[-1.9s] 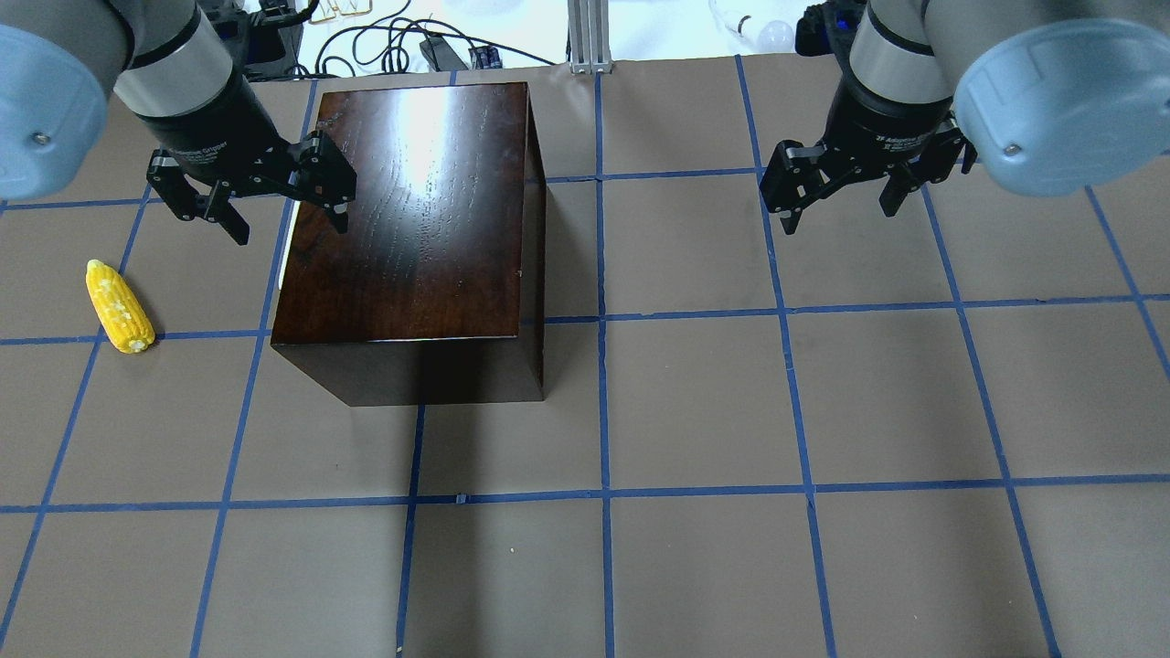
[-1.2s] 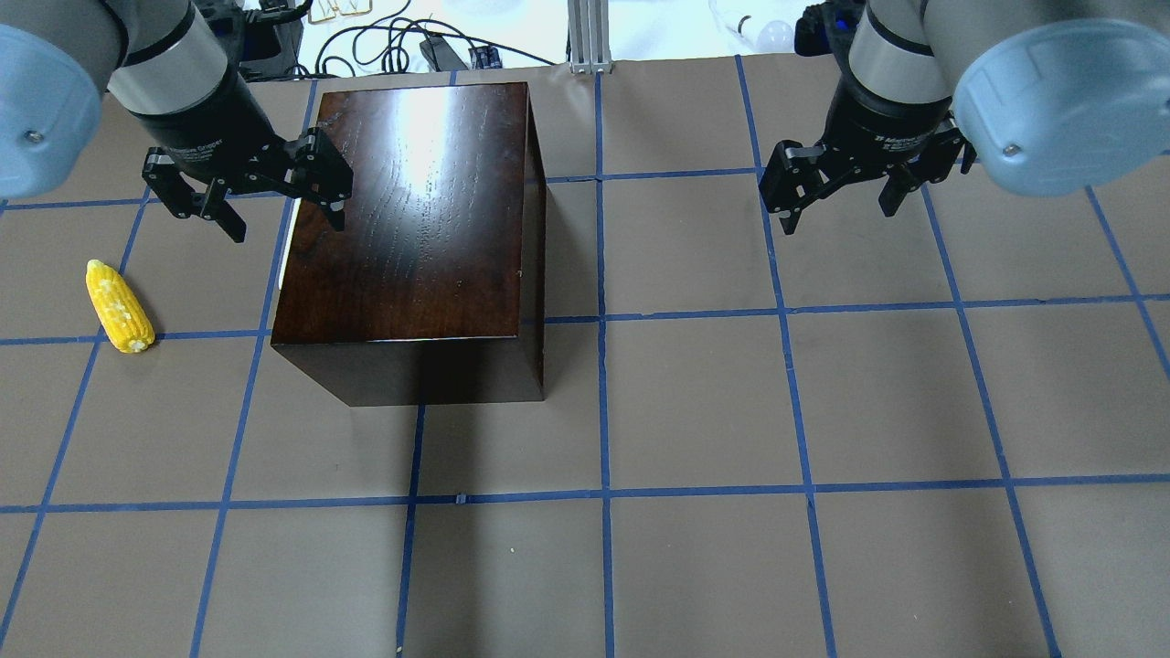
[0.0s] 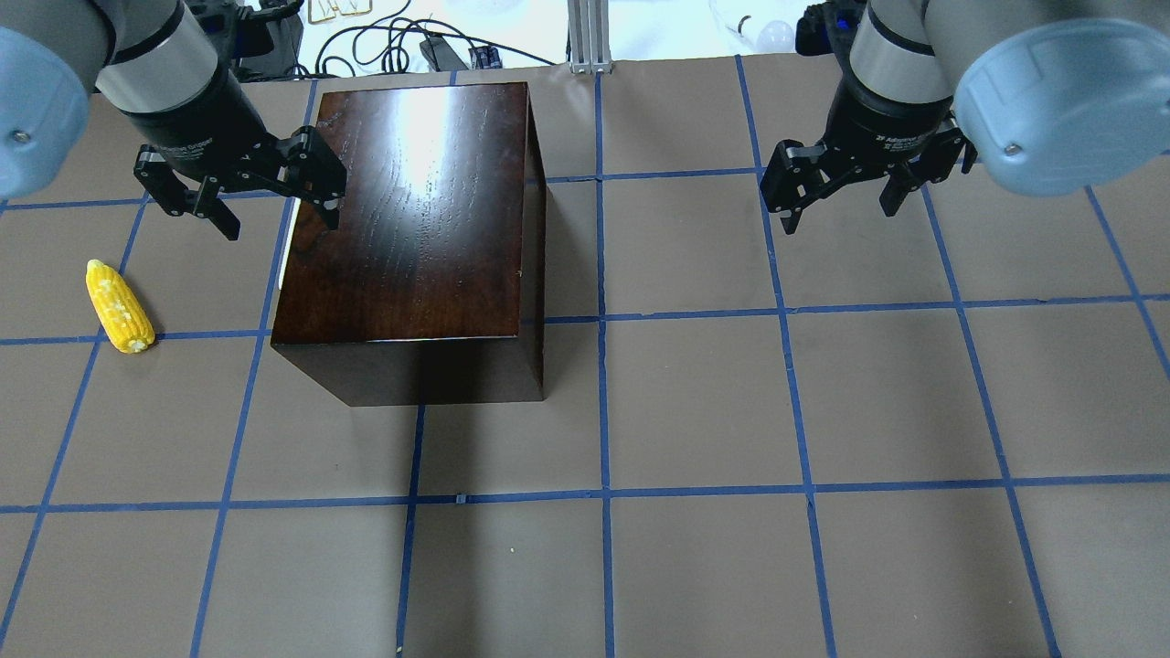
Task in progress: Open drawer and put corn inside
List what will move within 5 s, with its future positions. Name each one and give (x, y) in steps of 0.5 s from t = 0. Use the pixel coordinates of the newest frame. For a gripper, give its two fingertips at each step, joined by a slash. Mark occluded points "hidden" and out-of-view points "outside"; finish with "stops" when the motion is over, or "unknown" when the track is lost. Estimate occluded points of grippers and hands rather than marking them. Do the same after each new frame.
robot's left gripper: (239, 235)/(331, 226) (213, 222)/(303, 209) (141, 216)/(227, 197) (110, 225)/(188, 218) (164, 229)/(228, 220) (215, 231)/(270, 219) (240, 230)/(291, 217) (259, 233)/(306, 218) (264, 238)/(310, 224) (264, 242)/(310, 228) (252, 243)/(300, 232)

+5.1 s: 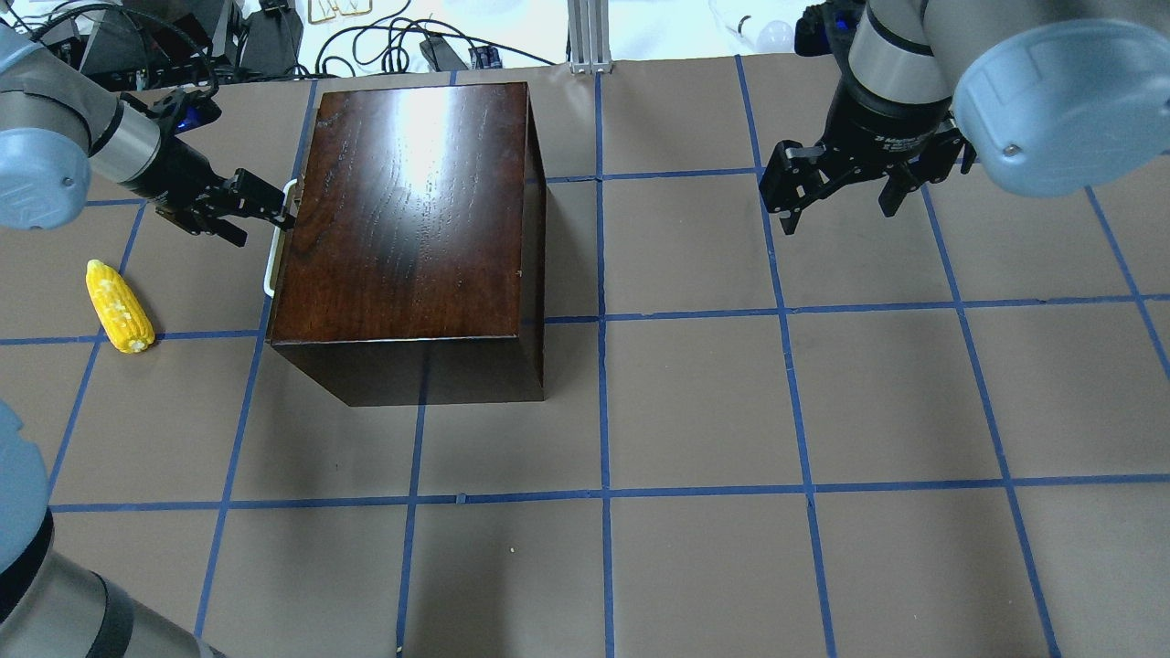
wooden drawer with white handle: (364, 238) (358, 238) (347, 240) (334, 241) (322, 243) (314, 244) (306, 245) (285, 248) (278, 246) stops
robot's left gripper: (249, 242)/(298, 231) (244, 240)/(292, 231) (227, 242)/(274, 234) (221, 243)/(268, 235) (207, 245)/(253, 238) (198, 239)/(244, 233) (179, 242)/(225, 237) (164, 243)/(210, 239) (154, 235)/(201, 231) (149, 233)/(197, 230) (123, 225)/(174, 223)

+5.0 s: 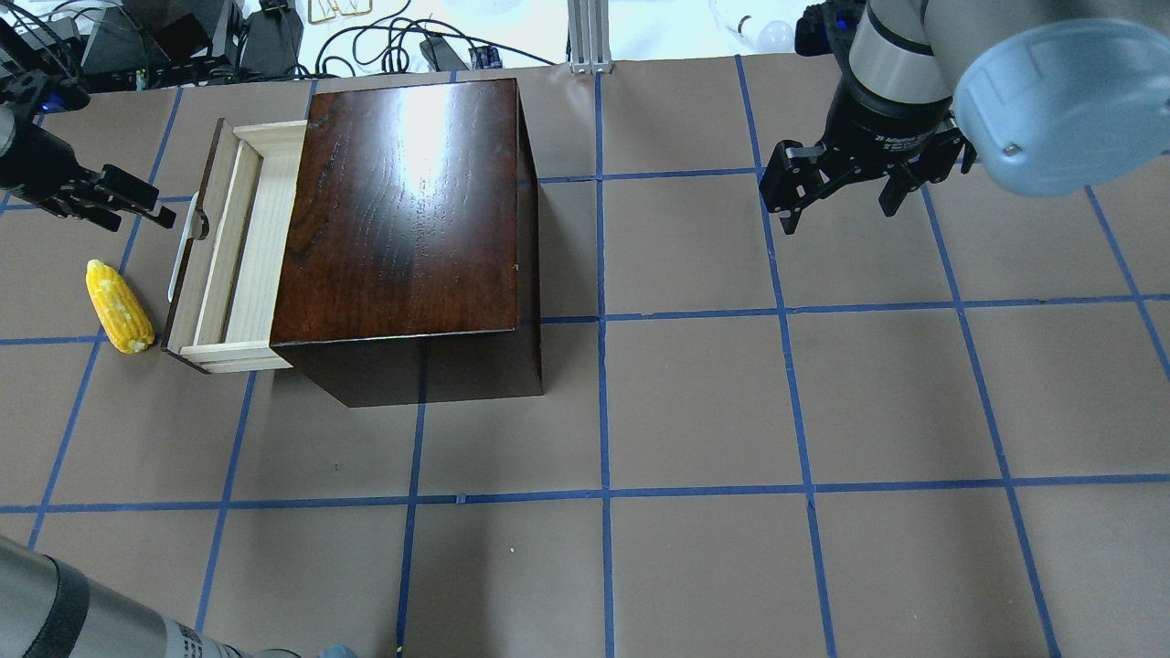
yellow corn cob: (121, 307) (121, 307) (121, 307) (121, 307) (121, 307) (121, 307) (121, 307) (121, 307) (122, 307) (111, 297) (83, 275)
robot's left gripper: (125, 225)/(175, 223) (68, 235)/(123, 223) (53, 269)/(107, 237) (60, 304)/(117, 271) (53, 322)/(113, 292) (73, 319)/(132, 288) (82, 316)/(141, 286) (89, 321)/(148, 291) (112, 320)/(143, 304) (105, 309)/(131, 297) (80, 286)/(103, 276)

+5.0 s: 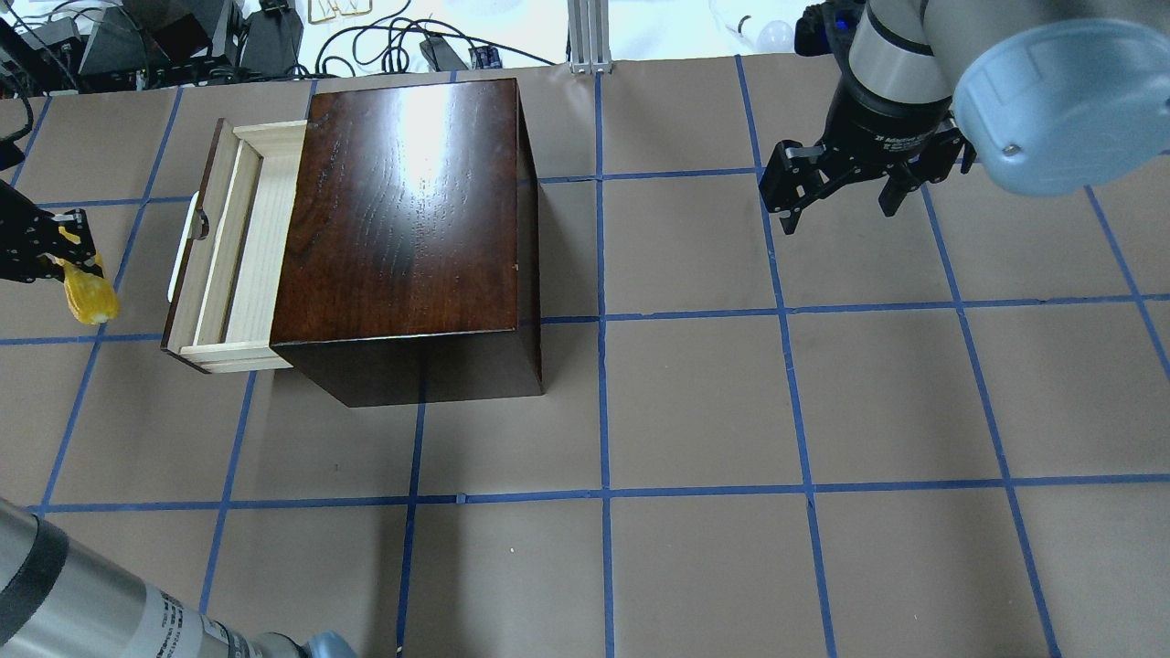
yellow corn cob: (84, 276) (35, 223) (20, 188) (68, 169) (186, 179) (212, 197) (239, 215) (251, 224) (255, 228) stops
robot's left gripper: (81, 287)/(105, 277) (26, 236)/(46, 226) (17, 184)/(39, 175) (94, 163)/(116, 156) (179, 188)/(201, 187) (216, 215)/(236, 216) (245, 233)/(261, 234) (247, 236)/(277, 237) (223, 218)/(285, 220) (194, 156)/(266, 160) (240, 148)/(322, 145)

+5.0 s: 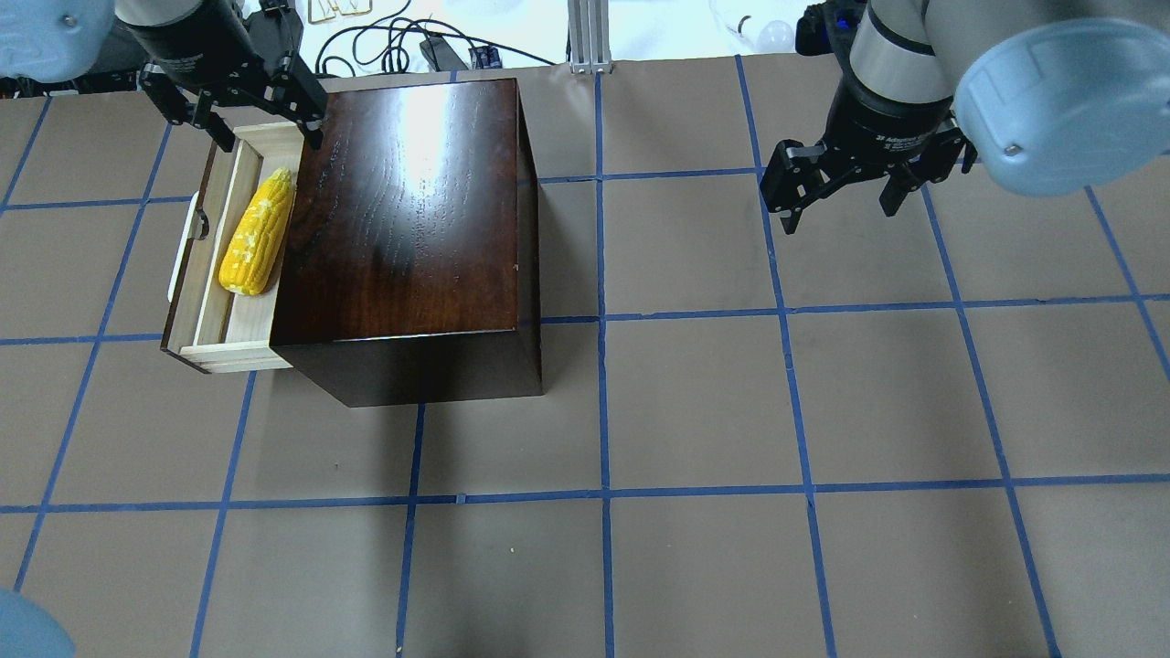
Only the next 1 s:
robot's left gripper: (238, 147)/(320, 144) (300, 169)/(384, 166) (308, 199)/(395, 197)

